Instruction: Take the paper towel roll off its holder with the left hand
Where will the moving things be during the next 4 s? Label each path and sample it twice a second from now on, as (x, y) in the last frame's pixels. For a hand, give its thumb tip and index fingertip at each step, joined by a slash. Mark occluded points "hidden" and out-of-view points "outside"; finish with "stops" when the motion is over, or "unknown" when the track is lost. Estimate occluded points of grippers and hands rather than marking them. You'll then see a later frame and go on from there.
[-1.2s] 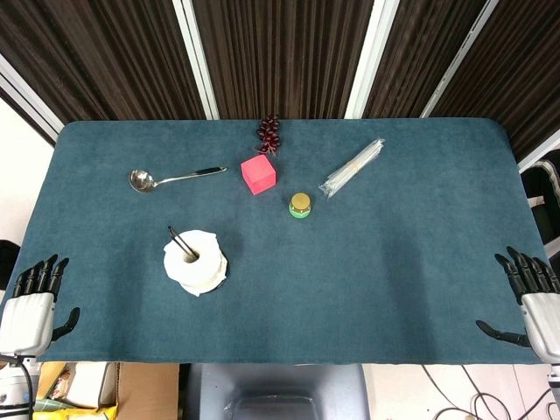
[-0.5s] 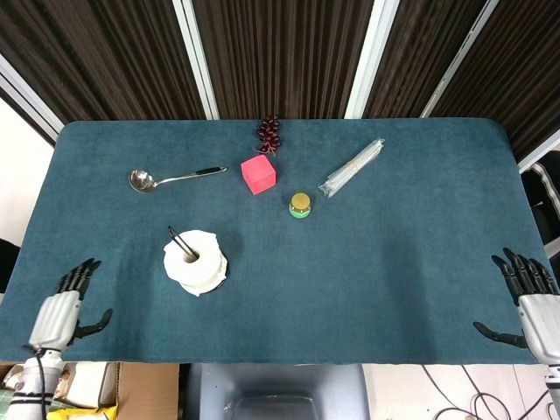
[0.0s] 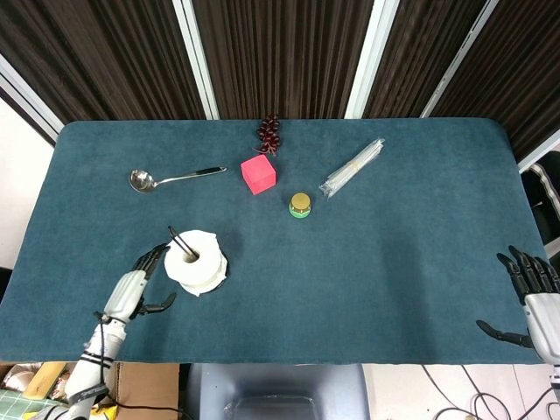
white paper towel roll: (195, 262) (200, 258) (197, 254) (184, 243) (133, 214) (88, 221) (84, 254) (85, 272) (80, 277)
black wire towel holder: (195, 259) (200, 257) (198, 253) (195, 252) (186, 247) stops
left robot hand: (174, 294)/(168, 247) (194, 285)/(183, 237) (194, 275)/(178, 230) (179, 266)/(163, 221) (131, 247)/(107, 192) (90, 254)/(61, 200) (87, 277)/(57, 236) (89, 291)/(59, 256) (68, 295)/(37, 257)

